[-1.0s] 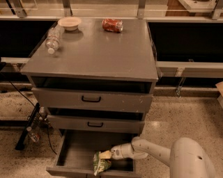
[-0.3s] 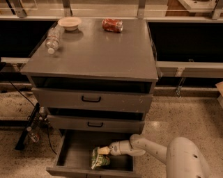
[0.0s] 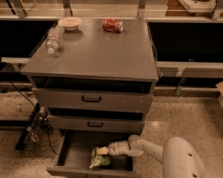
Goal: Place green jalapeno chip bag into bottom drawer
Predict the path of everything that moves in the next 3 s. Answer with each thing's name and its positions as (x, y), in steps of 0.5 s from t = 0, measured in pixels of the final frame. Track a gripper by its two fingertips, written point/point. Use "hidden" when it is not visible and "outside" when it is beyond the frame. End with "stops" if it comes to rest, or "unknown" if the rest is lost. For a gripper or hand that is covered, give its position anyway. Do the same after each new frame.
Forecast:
robot gripper: (97, 151)/(98, 153) (97, 151)/(98, 153) (96, 152)/(97, 154) (93, 152)/(94, 154) (93, 152)/(94, 154) (92, 152)/(93, 154) (89, 153)/(93, 155)

